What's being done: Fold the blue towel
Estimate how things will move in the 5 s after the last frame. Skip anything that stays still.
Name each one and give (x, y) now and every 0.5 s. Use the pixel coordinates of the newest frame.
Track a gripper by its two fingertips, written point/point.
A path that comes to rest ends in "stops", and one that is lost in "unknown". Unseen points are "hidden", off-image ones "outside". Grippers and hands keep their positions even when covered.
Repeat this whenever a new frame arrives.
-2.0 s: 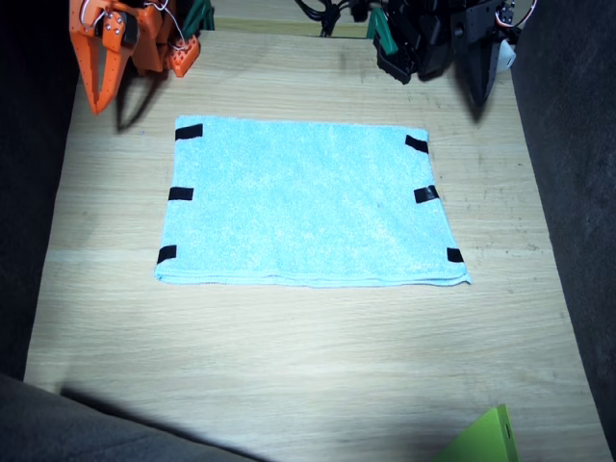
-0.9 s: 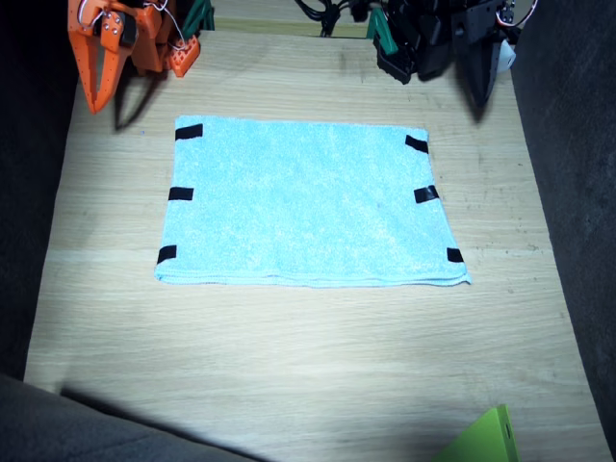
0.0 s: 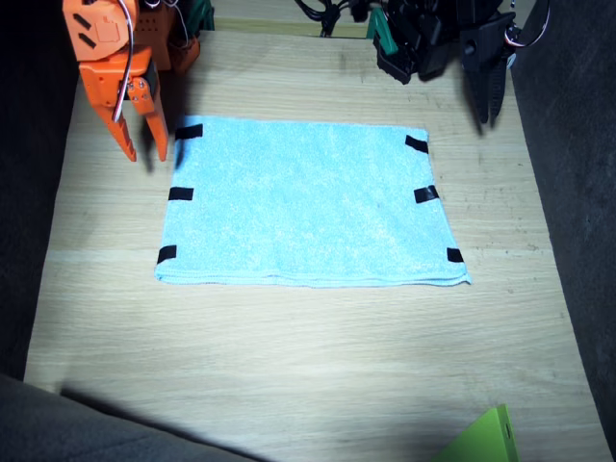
blue towel: (307, 203) (307, 203) (307, 203) (307, 203) (307, 203) (307, 203) (307, 203) (309, 203) (307, 202) (320, 201) (337, 199)
left gripper: (134, 160)/(163, 160) (157, 172)/(184, 171) (141, 154)/(167, 158) (162, 159)/(187, 161) (171, 165)/(196, 168) (165, 169)/(189, 172) (168, 172)/(191, 175) (182, 175)/(191, 176) (188, 152)/(195, 151) (225, 153)/(232, 151) (258, 145)/(263, 142)
right gripper: (483, 123)/(494, 118) (480, 136)/(484, 133) (487, 137)/(491, 133) (459, 161)/(463, 157) (453, 165)/(459, 161) (467, 158)/(473, 154) (472, 155)/(480, 152) (474, 160)/(482, 156) (461, 162)/(472, 158) (453, 162)/(465, 159) (450, 162)/(462, 160)

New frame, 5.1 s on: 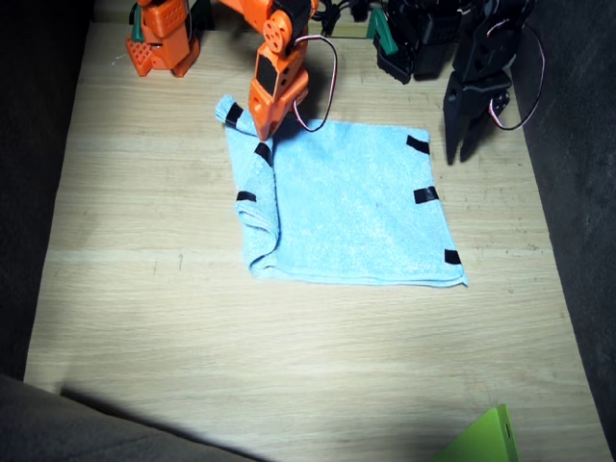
left gripper: (263, 141)/(268, 138) (273, 165)/(277, 160) (291, 160)/(295, 155) (302, 126)/(306, 120) (290, 127)/(298, 117) (266, 150)/(279, 137) (241, 153)/(258, 142) (217, 147)/(239, 138) (207, 144)/(229, 135) (191, 127)/(215, 118) (159, 110)/(185, 103)
right gripper: (449, 163)/(462, 161) (445, 164)/(459, 160) (443, 163)/(456, 160) (440, 163)/(453, 160) (442, 164)/(455, 161) (441, 166)/(457, 162) (425, 170)/(451, 170) (423, 177)/(447, 174) (424, 181)/(442, 176) (420, 178)/(437, 174) (422, 171)/(429, 167)

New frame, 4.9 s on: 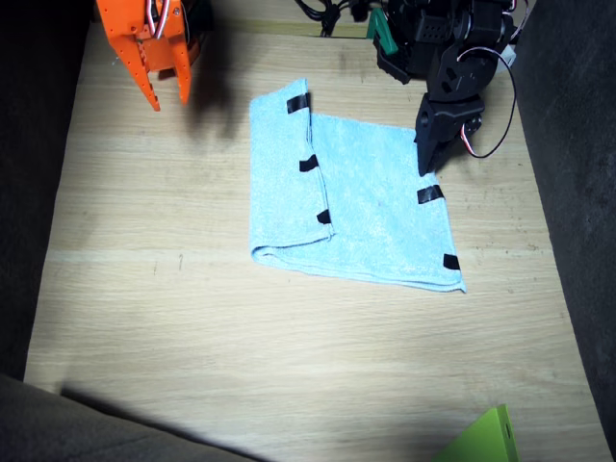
blue towel: (346, 193) (342, 190) (325, 188) (319, 189) (310, 185) (305, 183) stops
left gripper: (158, 110)/(185, 103) (163, 110)/(187, 104) (169, 109)/(192, 103) (172, 108)/(194, 104) (169, 111)/(191, 107) (168, 108)/(190, 104) (165, 111)/(185, 107) (157, 118)/(173, 115) (137, 132)/(140, 130) (136, 141)/(140, 139) (135, 150)/(139, 148)
right gripper: (422, 176)/(428, 171) (407, 162)/(414, 158) (367, 165)/(374, 162) (343, 155)/(350, 154) (304, 142)/(310, 142) (289, 157)/(293, 158) (295, 157)/(305, 165) (308, 156)/(322, 167) (326, 161)/(330, 160) (329, 136)/(333, 135) (332, 111)/(336, 110)

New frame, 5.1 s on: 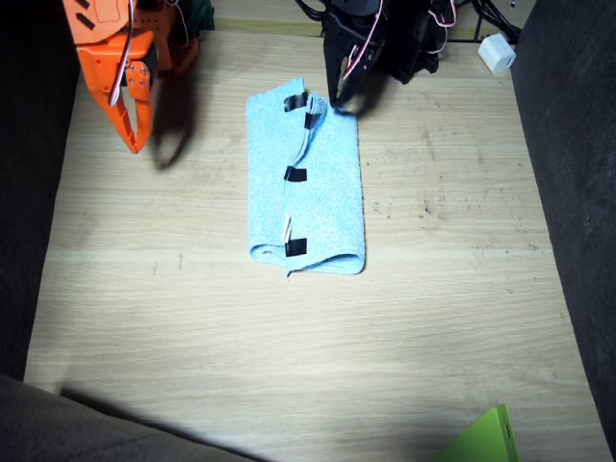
blue towel: (304, 183) (304, 183) (304, 183) (304, 183) (304, 183) (304, 182) (304, 183) (304, 183) (304, 183) (303, 175) (303, 170)
right gripper: (333, 106)/(337, 105) (316, 100)/(320, 99) (299, 94)/(303, 94) (323, 125)/(327, 124) (316, 118)/(320, 118) (300, 104)/(304, 106) (285, 90)/(289, 91) (264, 83)/(268, 84) (308, 152)/(313, 154) (300, 124)/(306, 126) (301, 128)/(309, 132)

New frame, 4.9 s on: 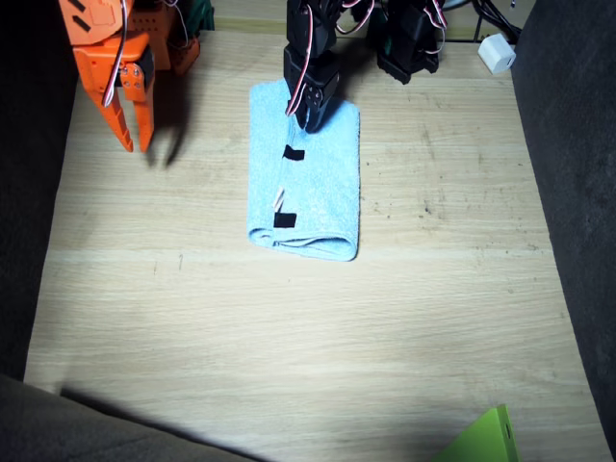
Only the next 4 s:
left gripper: (131, 151)/(143, 151) (131, 151)/(143, 151) (130, 148)/(143, 149) (129, 144)/(143, 145) (122, 136)/(128, 135) (119, 142)/(122, 141) (113, 130)/(116, 129) (100, 118)/(103, 116) (97, 117)/(101, 115)
right gripper: (301, 128)/(311, 132) (297, 128)/(302, 131) (296, 145)/(305, 149) (296, 144)/(301, 147) (366, 151)/(370, 150) (464, 150)/(468, 148) (486, 126)/(490, 126) (480, 117)/(483, 116) (481, 117)/(484, 116)

